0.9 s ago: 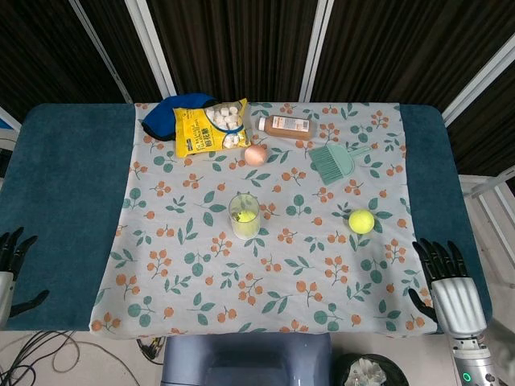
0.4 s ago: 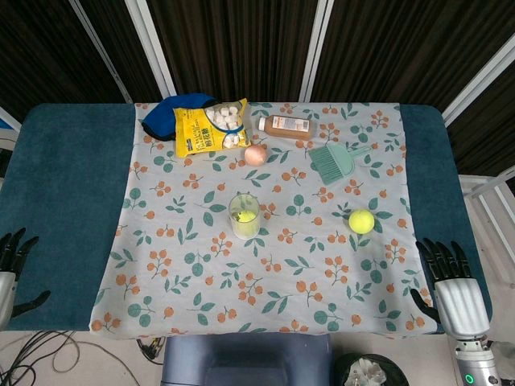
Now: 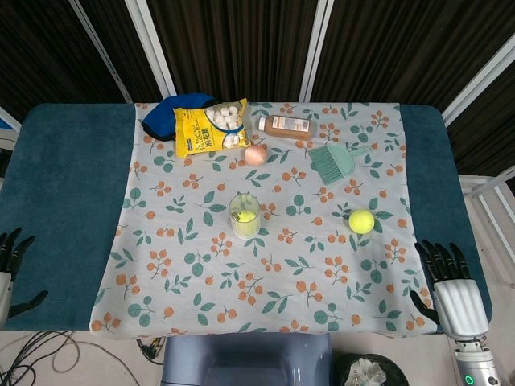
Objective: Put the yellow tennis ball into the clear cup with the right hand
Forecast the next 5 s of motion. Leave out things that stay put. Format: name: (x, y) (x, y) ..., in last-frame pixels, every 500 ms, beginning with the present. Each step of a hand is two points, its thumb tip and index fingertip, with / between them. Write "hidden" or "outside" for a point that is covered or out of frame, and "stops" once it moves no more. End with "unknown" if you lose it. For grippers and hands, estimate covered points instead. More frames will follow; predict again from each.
yellow tennis ball: (361, 221) (361, 221) (361, 221) (361, 221) (361, 221) (361, 221) (361, 220) (359, 214) (336, 186) (283, 184) (247, 197)
left robot hand: (47, 292)/(34, 237) (48, 293)/(36, 238) (48, 291)/(37, 236) (47, 290)/(35, 236) (46, 290)/(34, 235) (45, 289)/(33, 235) (44, 289)/(31, 235) (43, 289)/(29, 235) (39, 289)/(24, 234) (36, 288)/(19, 233) (33, 287)/(15, 232)
right robot hand: (410, 291)/(415, 244) (399, 273)/(401, 222) (368, 236)/(366, 188) (359, 231)/(356, 185) (361, 233)/(360, 191) (360, 235)/(360, 199) (357, 233)/(356, 204) (355, 227)/(353, 201) (333, 202)/(329, 172) (282, 201)/(275, 168) (247, 213)/(239, 181)

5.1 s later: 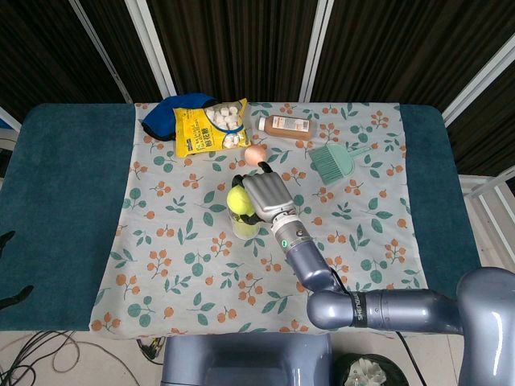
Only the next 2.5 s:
yellow tennis ball: (241, 199) (242, 211) stops
right robot hand: (241, 216)/(233, 184) (242, 225)/(232, 194) (247, 221)/(234, 180) (291, 191)/(281, 143) (402, 224)/(402, 174) (443, 278)/(444, 228)

